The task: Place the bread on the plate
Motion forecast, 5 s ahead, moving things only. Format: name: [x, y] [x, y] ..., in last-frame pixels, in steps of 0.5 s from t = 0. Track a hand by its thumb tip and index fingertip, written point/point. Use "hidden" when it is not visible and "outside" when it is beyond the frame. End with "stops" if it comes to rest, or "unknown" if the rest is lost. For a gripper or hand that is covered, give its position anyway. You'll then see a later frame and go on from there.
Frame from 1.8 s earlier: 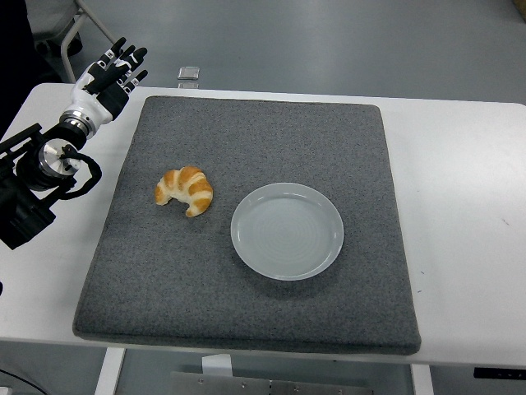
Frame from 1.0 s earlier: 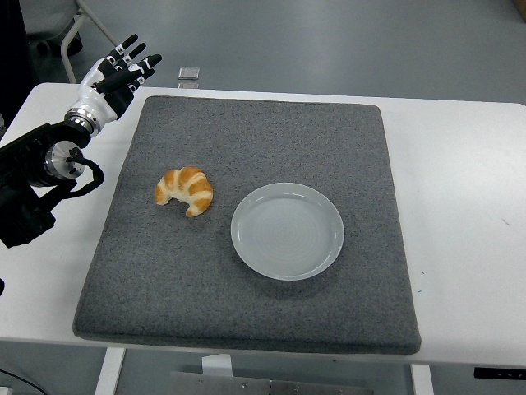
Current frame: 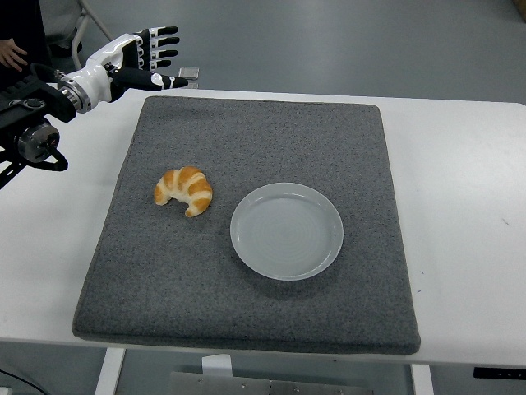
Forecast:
golden croissant: [186, 189] [186, 189] [186, 189] [186, 189] [186, 189] [186, 189] [187, 188] [188, 188] [192, 177] [197, 132] [204, 76]
white and black robot hand: [187, 82]/[178, 29] [182, 137]/[196, 82] [174, 181]/[209, 128] [171, 201]/[215, 154] [181, 206]/[224, 164] [187, 207]/[227, 168] [189, 205]/[221, 177] [189, 202]/[214, 184] [193, 191]/[217, 174] [199, 149]/[224, 130] [207, 96]/[234, 74]
human hand: [26, 53]/[27, 64] [38, 66]/[32, 74] [44, 73]/[35, 79] outside outside [13, 88]/[9, 91] [16, 90]/[12, 93] stops

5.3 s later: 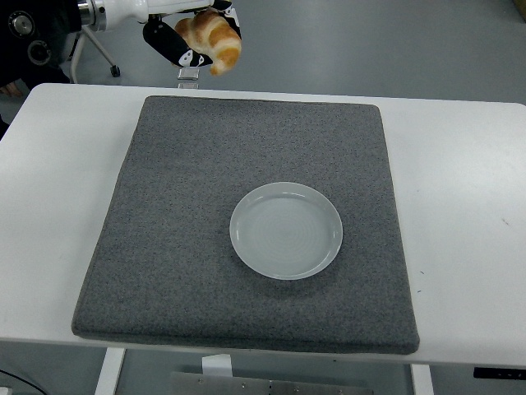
golden croissant: [210, 40] [246, 63] [294, 118] [302, 169] [293, 205] [290, 221] [286, 227] [282, 230] stops
white and black robot hand: [212, 62]/[241, 38] [246, 85]/[279, 64] [290, 138]/[327, 121] [298, 186]/[334, 174] [289, 218]/[323, 209] [287, 233]/[318, 225] [283, 240]/[313, 231] [276, 244]/[315, 228] [271, 248]/[329, 215] [281, 231]/[341, 185] [297, 149]/[329, 77]
human hand: [21, 93]/[16, 96] [21, 93]/[16, 96] outside outside [21, 93]/[16, 96] [26, 83]/[21, 89] [31, 70]/[25, 78] [26, 70]/[19, 76] [18, 69]/[13, 71] stops

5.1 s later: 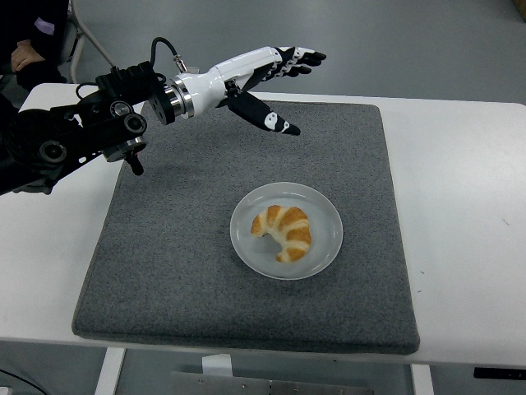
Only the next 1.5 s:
white and black robot hand: [300, 132]/[326, 56] [240, 59]/[231, 2] [176, 42]/[154, 6] [134, 53]/[125, 19]
human hand: [18, 68]/[13, 71] [19, 68]/[14, 71] [13, 72]/[7, 73] [8, 73]/[2, 74]

